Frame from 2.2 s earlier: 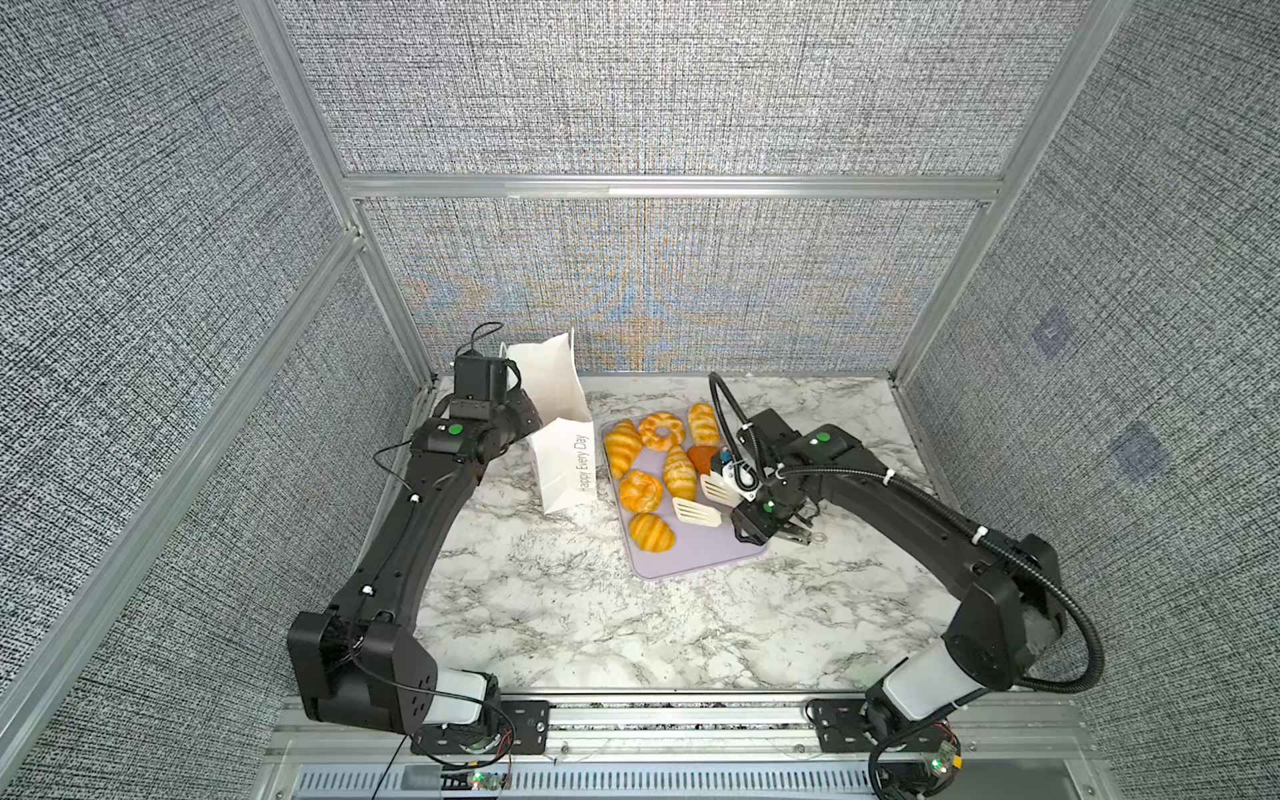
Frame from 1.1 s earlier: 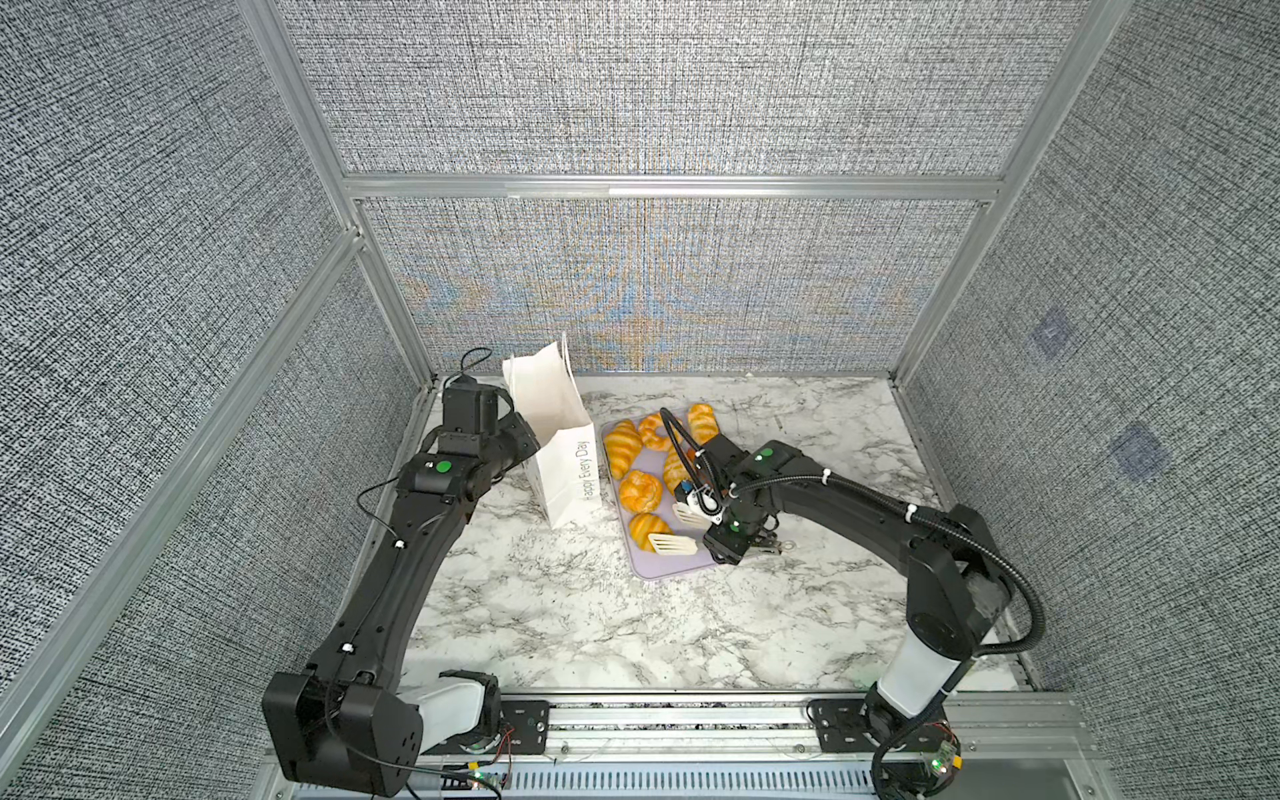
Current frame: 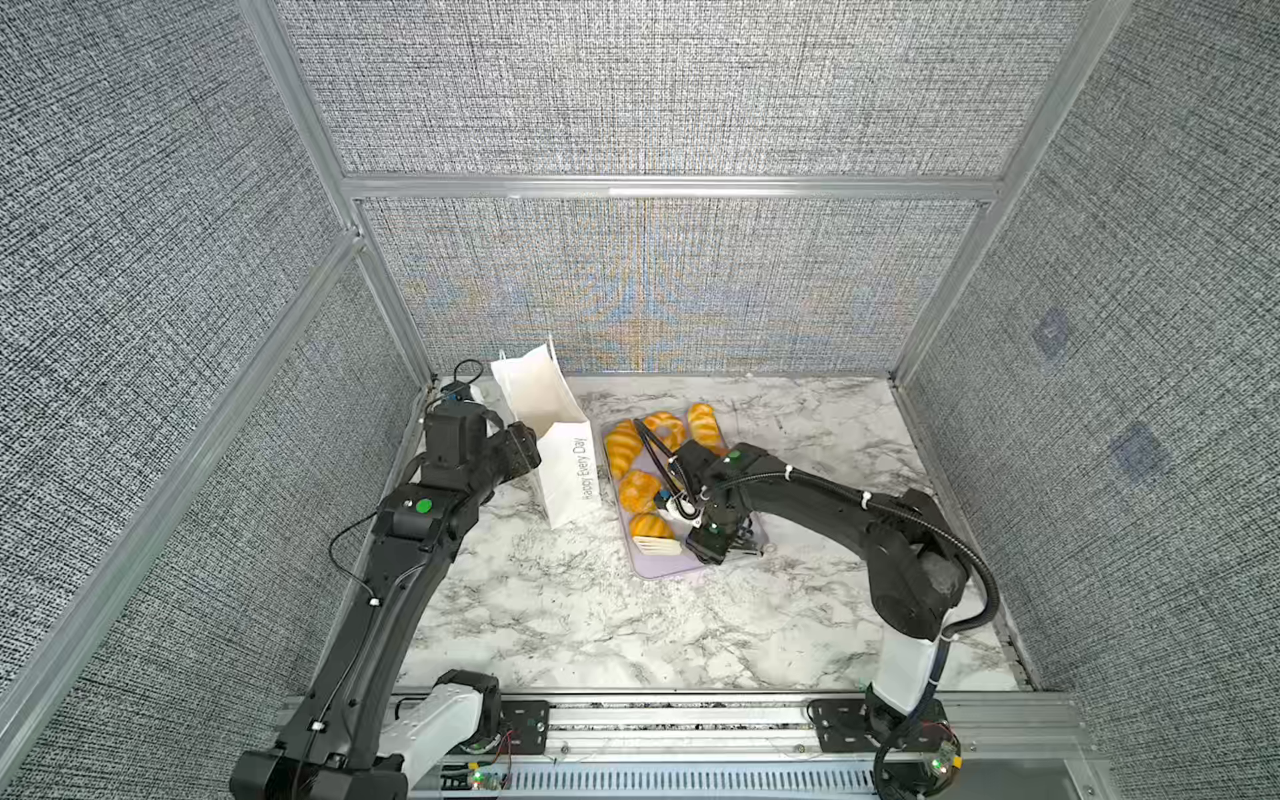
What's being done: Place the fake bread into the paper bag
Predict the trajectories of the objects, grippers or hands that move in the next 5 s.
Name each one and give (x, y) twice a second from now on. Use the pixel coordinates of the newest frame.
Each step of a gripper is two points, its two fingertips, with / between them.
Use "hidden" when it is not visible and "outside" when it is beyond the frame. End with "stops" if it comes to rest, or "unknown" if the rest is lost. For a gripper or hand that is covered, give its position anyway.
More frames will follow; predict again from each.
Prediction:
round striped bun: (650, 532) (650, 534) (644, 519) (637, 499) (629, 480) (610, 451) (576, 418) (545, 392) (542, 385) (544, 388) hidden
robot's left gripper: (496, 448)/(533, 433) (481, 461)/(532, 444) (488, 469)/(543, 456) (480, 479)/(534, 462) (484, 488)/(538, 474) (485, 489)/(539, 476) (489, 494)/(543, 483) (495, 502)/(548, 492) (496, 500)/(549, 490) (497, 497)/(551, 488) (508, 498)/(563, 492)
robot's right gripper: (703, 561)/(717, 536) (705, 559)/(714, 541) (705, 551)/(714, 536) (706, 538)/(715, 525) (693, 514)/(703, 501) (678, 497)/(687, 484) (646, 462)/(655, 451) (606, 445)/(617, 436) (596, 435)/(609, 426) stops

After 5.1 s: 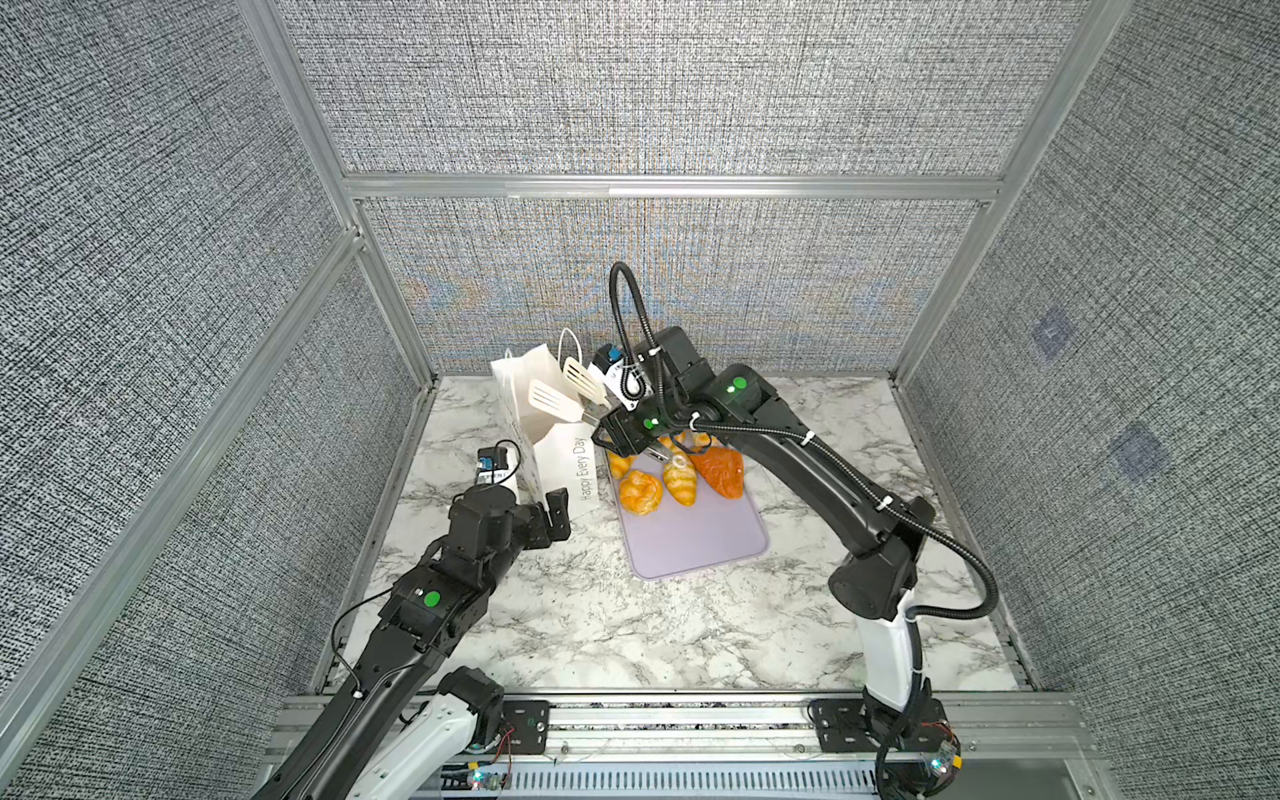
golden striped croissant: (680, 476) (680, 476) (680, 476) (680, 476) (680, 476) (684, 485) (692, 502) stops
robot's left gripper: (510, 498)/(566, 493) (557, 507)/(615, 511) (582, 529)/(638, 530) (579, 536)/(634, 532) (583, 530)/(638, 527) (583, 524)/(639, 522) (585, 523)/(641, 523) (592, 521)/(648, 524) (589, 522)/(646, 525) (605, 513)/(661, 519) (615, 522)/(670, 534)
robot's right gripper: (594, 438)/(616, 421) (648, 453)/(670, 432) (716, 500)/(741, 484) (726, 531)/(749, 518) (718, 529)/(739, 518) (723, 529)/(733, 522) (747, 552)/(756, 544) (739, 551)/(760, 537) (722, 544)/(745, 533) stops

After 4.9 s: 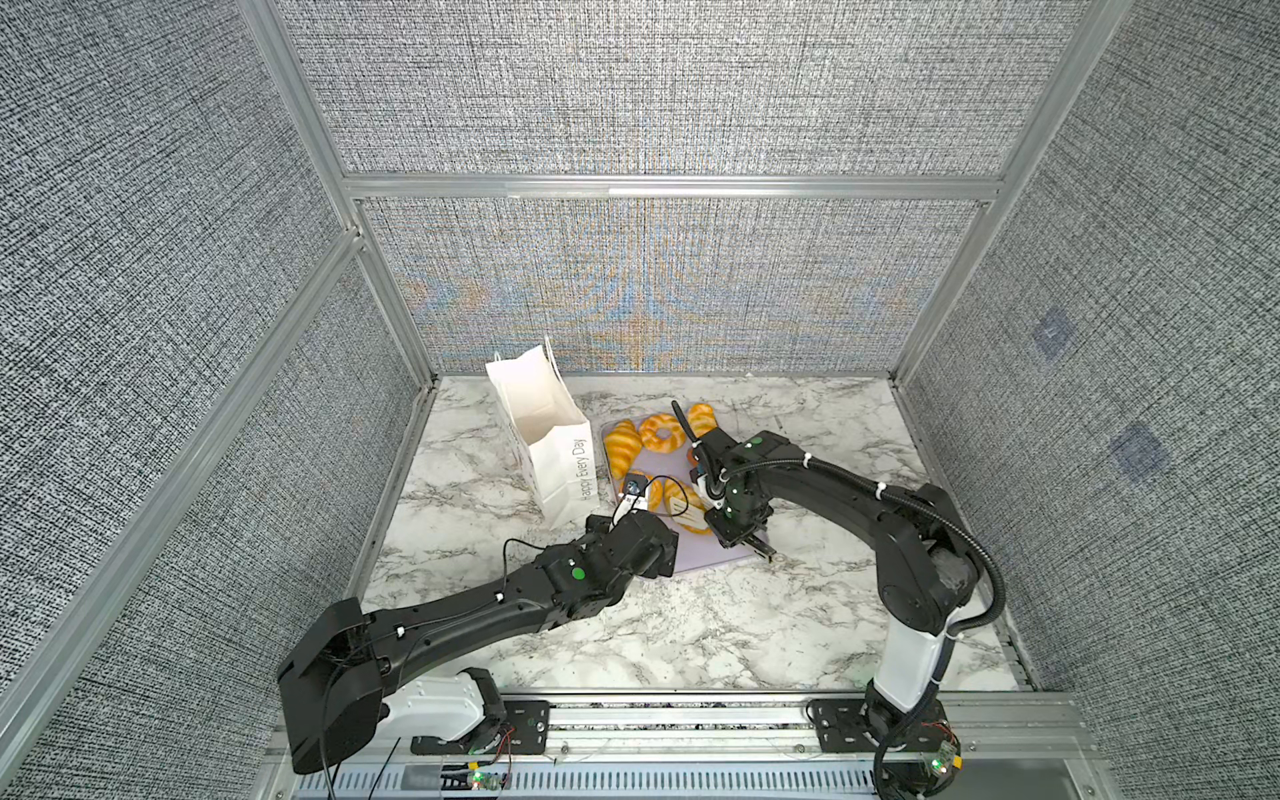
golden striped croissant: (686, 508) (686, 508) (692, 492) (674, 464) (647, 435) (614, 412) (564, 403) (542, 385) (541, 373) (545, 377) (542, 402)
robot's left gripper: (616, 521)/(670, 533) (604, 520)/(659, 529) (598, 509)/(655, 519) (596, 489)/(655, 501) (574, 467)/(636, 479) (538, 445)/(604, 454) (499, 447)/(568, 451) (472, 459)/(543, 458) (472, 460)/(541, 460) (479, 459)/(548, 460) (484, 451)/(552, 452)
robot's right gripper: (724, 544)/(738, 535) (724, 540)/(736, 532) (730, 527)/(743, 520) (718, 505)/(729, 498) (702, 487)/(713, 479) (673, 473)/(683, 464) (626, 461)/(634, 452) (597, 443)/(607, 436) (586, 429)/(598, 423) stops

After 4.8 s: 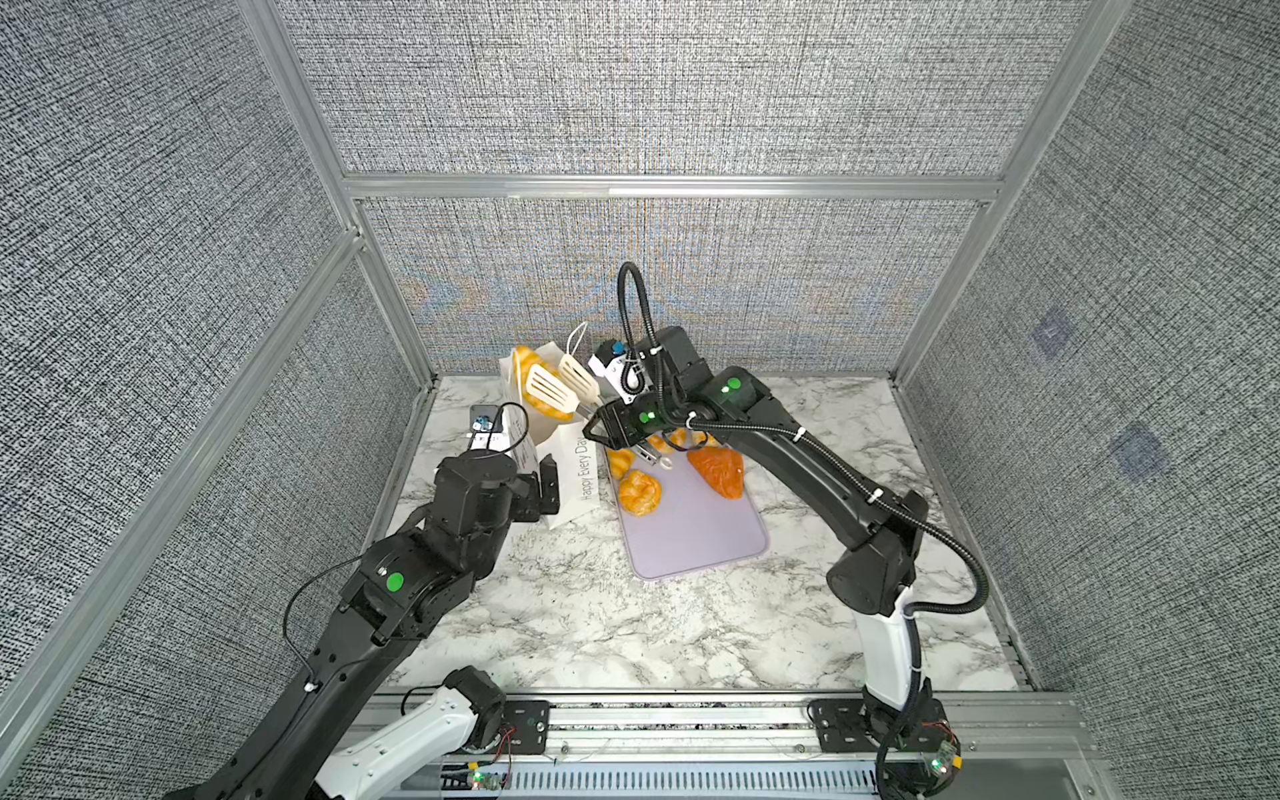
golden striped croissant: (542, 384) (542, 422) stops
robot's left gripper: (481, 457)/(550, 458) (493, 446)/(561, 448) (535, 443)/(594, 446) (567, 442)/(625, 450) (595, 463)/(652, 473) (615, 485)/(668, 492) (611, 492)/(664, 498) (603, 493)/(657, 498) stops
robot's right gripper: (585, 432)/(605, 421) (597, 429)/(619, 415) (635, 445)/(656, 428) (676, 448)/(698, 430) (734, 470)/(759, 458) (755, 504)/(780, 492) (750, 517)/(774, 502) (754, 518)/(772, 505) (755, 530)/(771, 517) (747, 524)/(769, 510) (739, 520)/(760, 506)

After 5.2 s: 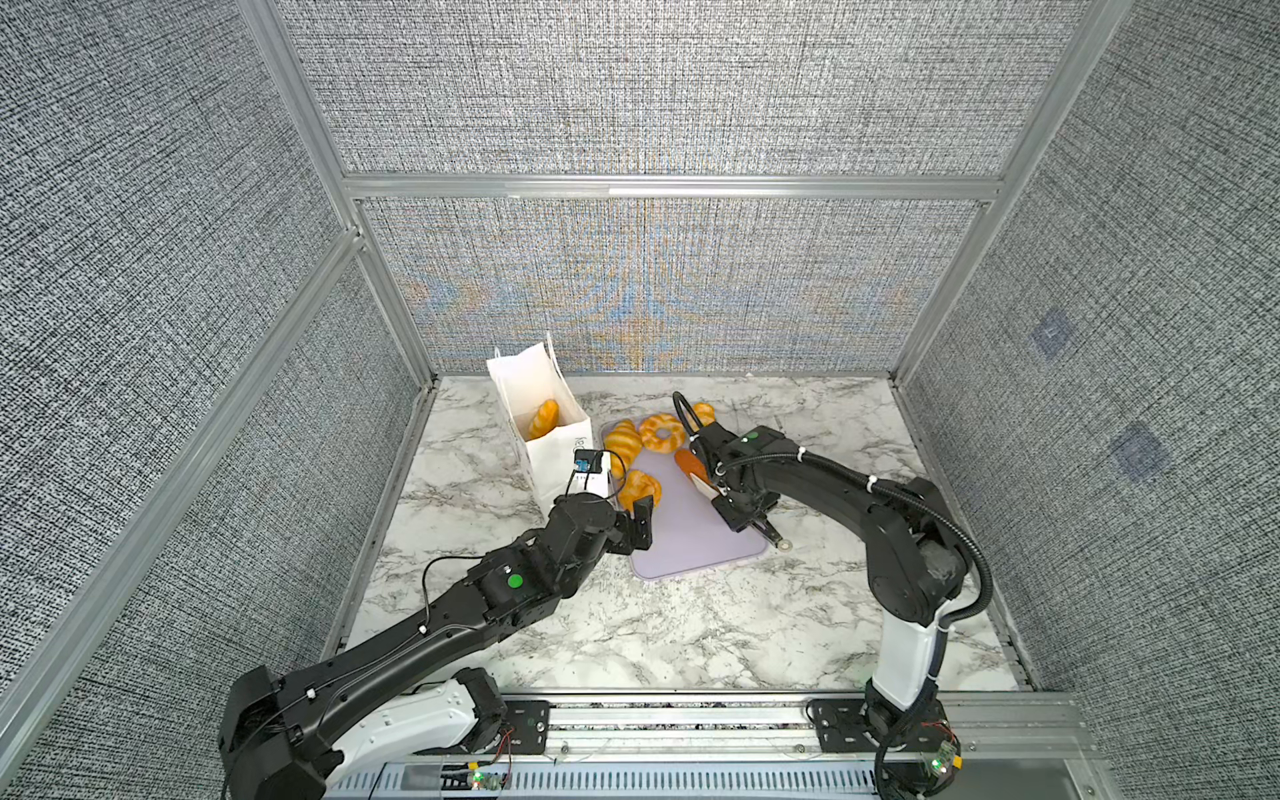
dark orange triangular pastry: (700, 474) (696, 490) (693, 488) (691, 486) (690, 483) (688, 473) (682, 451) (672, 426) (657, 406) (621, 386) (577, 376)
robot's left gripper: (597, 494)/(651, 499) (599, 495)/(653, 500) (600, 494)/(654, 500) (588, 491)/(644, 495) (588, 489)/(645, 496) (592, 484)/(649, 492) (605, 473)/(662, 489) (592, 451)/(651, 463) (564, 432)/(626, 440) (531, 421)/(597, 430) (484, 429)/(553, 431)
robot's right gripper: (739, 523)/(757, 510) (745, 535)/(763, 517) (740, 533)/(759, 515) (747, 533)/(759, 520) (740, 517)/(752, 507) (740, 511)/(752, 502) (734, 490)/(746, 482) (729, 473)/(741, 466) (718, 460)/(730, 453) (683, 450)/(694, 442) (642, 444)/(652, 436)

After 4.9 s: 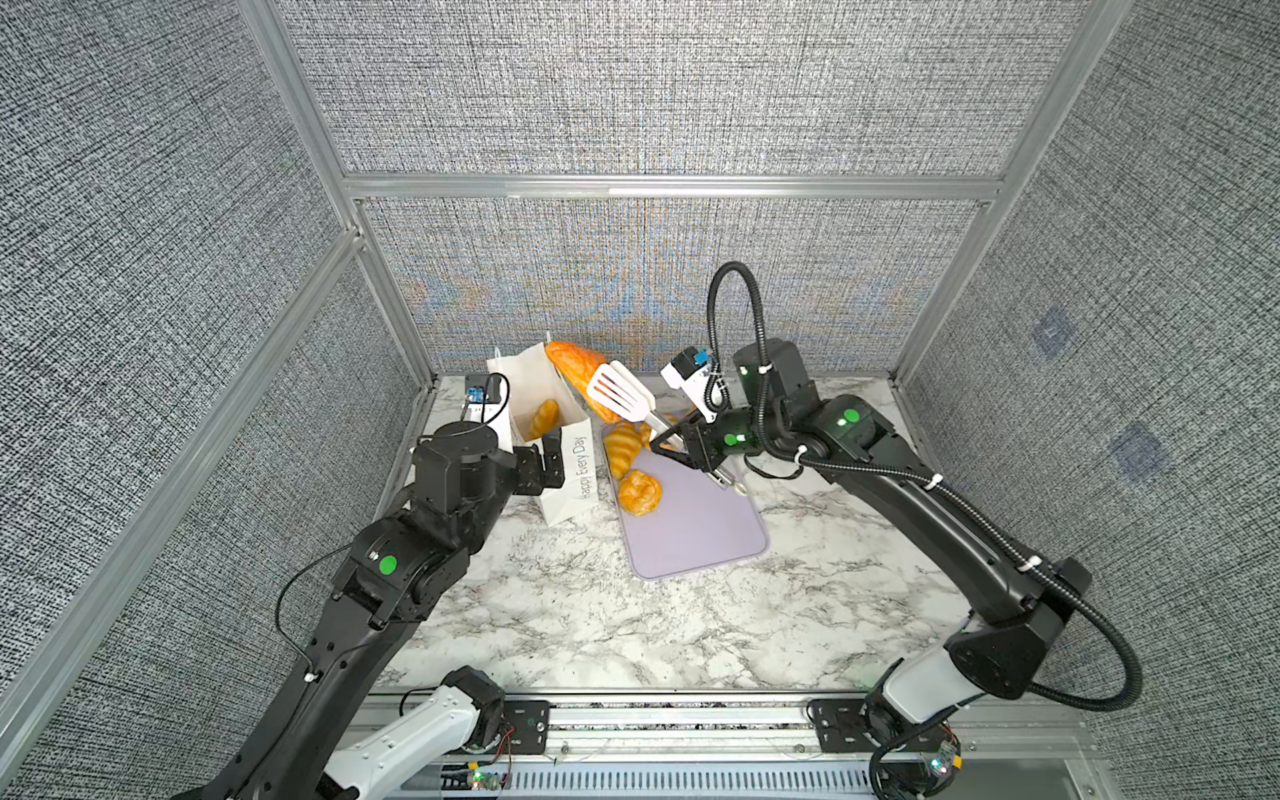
dark orange triangular pastry: (584, 378) (549, 370) (529, 369) (527, 372) (531, 372) (545, 407) stops
robot's left gripper: (490, 426)/(559, 429) (471, 435)/(539, 434) (466, 446)/(534, 444) (466, 448)/(534, 447) (465, 451)/(533, 450) (464, 452)/(532, 451) (467, 455)/(533, 455) (483, 460)/(544, 457) (498, 465)/(558, 462) (523, 488)/(581, 486) (546, 526)/(600, 521)
robot's right gripper: (652, 445)/(662, 438) (615, 437)/(624, 431) (593, 437)/(602, 432) (587, 437)/(596, 432) (588, 436)/(601, 431) (587, 433)/(605, 426) (600, 429)/(618, 419) (623, 431)/(643, 419) (674, 449)/(696, 437) (695, 507)/(717, 493) (700, 544)/(720, 527)

